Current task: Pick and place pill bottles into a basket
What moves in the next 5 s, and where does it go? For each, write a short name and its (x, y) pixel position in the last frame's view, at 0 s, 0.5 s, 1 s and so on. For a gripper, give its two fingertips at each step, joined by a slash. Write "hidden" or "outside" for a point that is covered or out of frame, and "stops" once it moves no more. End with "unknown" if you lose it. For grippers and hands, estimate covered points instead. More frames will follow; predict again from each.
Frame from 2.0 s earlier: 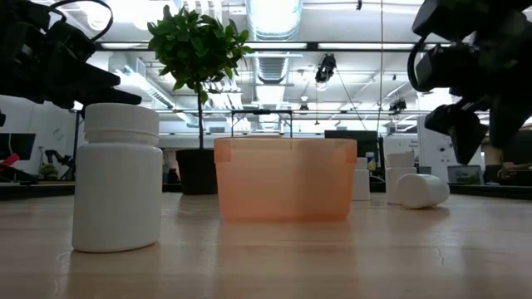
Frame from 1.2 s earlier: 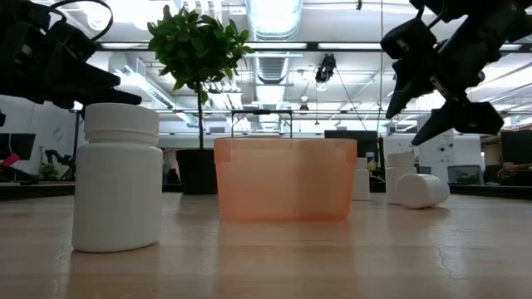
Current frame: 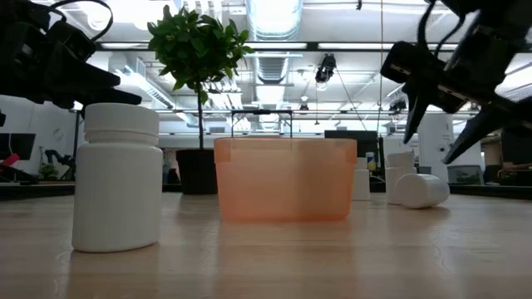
robot's right gripper: (409, 144)/(445, 161) (360, 99)/(392, 112) (319, 82)/(347, 99) (445, 104)/(494, 93) (429, 121)/(471, 114) (422, 137)/(462, 131) (420, 151)/(460, 147) (427, 161)/(467, 158) (425, 164)/(464, 163) (421, 167)/(458, 167) (419, 177)/(456, 178)

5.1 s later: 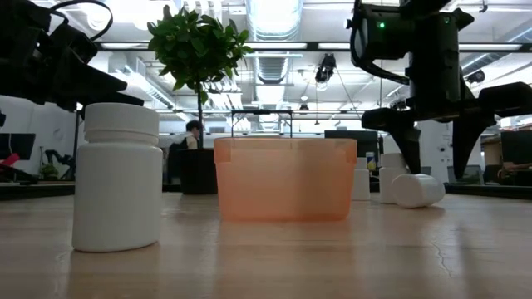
white pill bottle: (417, 191) (412, 191) (411, 191) (411, 191) (410, 191) (410, 191) (410, 191) (410, 191) (410, 191) (410, 191) (398, 192)
white pill bottle: (394, 179) (392, 179) (391, 179) (391, 179) (390, 179) (389, 179) (386, 179) (384, 179) (384, 179) (384, 179) (363, 179)
robot's right gripper: (420, 178)/(457, 179) (418, 182)/(455, 184) (414, 184)/(449, 186) (415, 185)/(450, 187) (415, 185)/(449, 187) (406, 184)/(439, 187) (404, 183)/(437, 187) (403, 183)/(439, 187) (404, 183)/(440, 187) (410, 174)/(446, 175) (376, 171)/(405, 179)

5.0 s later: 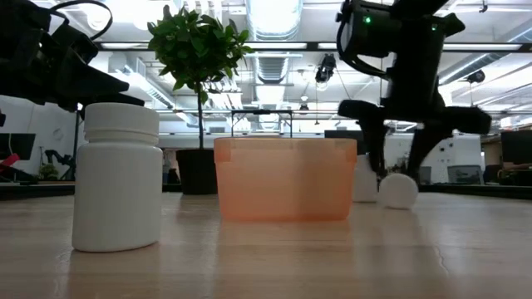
white pill bottle: (398, 192) (394, 191) (396, 191) (400, 192) (414, 192) (432, 192) (429, 192) (421, 192) (413, 192) stops
robot's right gripper: (376, 171)/(405, 179) (398, 180)/(432, 184) (410, 182)/(448, 183) (446, 180)/(492, 176) (472, 169)/(470, 171) (463, 167)/(450, 171) (411, 142)/(437, 151) (394, 139)/(430, 146) (382, 142)/(417, 149) (376, 165)/(410, 168) (383, 186)/(418, 187)

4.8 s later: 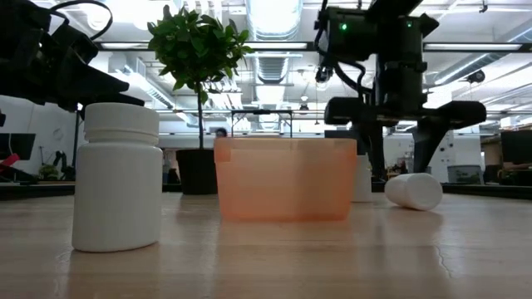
white pill bottle: (414, 192) (421, 190) (419, 186) (383, 136) (352, 91) (341, 71) (330, 50) (311, 50) (314, 32) (348, 35) (381, 96)
robot's right gripper: (381, 179)/(416, 181) (388, 193)/(418, 192) (392, 188)/(411, 188) (353, 125)/(371, 130) (329, 81)/(344, 88) (292, 47)/(302, 60) (326, 13)/(325, 32) (297, 21)/(296, 38) (285, 18)/(282, 38) (323, 9)/(320, 30) (374, 80)/(375, 92)

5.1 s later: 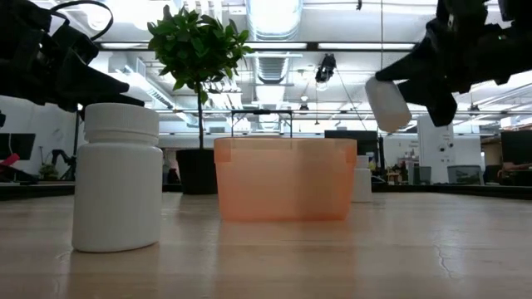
white pill bottle: (387, 104) (393, 134) (387, 157) (381, 169) (377, 177) (379, 177) (381, 178) stops
robot's right gripper: (376, 83)/(377, 94) (380, 111)/(380, 119) (374, 133)/(374, 141) (370, 155)/(370, 162) (364, 153)/(362, 161) (367, 153)/(363, 161) (373, 160)/(365, 168) (386, 151)/(370, 167) (390, 137)/(366, 161) (416, 122)/(383, 142) (407, 78)/(381, 102)

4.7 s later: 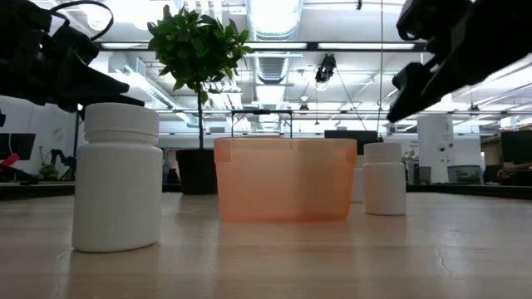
white pill bottle: (384, 179) (384, 179) (384, 179) (384, 179) (384, 179) (380, 171) (371, 148) (362, 126) (324, 110) (299, 117) (300, 130)
robot's right gripper: (422, 100)/(391, 120) (395, 89)/(375, 114) (393, 129)/(372, 143) (383, 144)/(366, 155) (388, 146)/(367, 159) (387, 148)/(370, 157) (381, 150)/(373, 155) (358, 97)/(353, 105) (322, 82)/(321, 91) (298, 91)/(297, 98) (295, 111)/(293, 118)

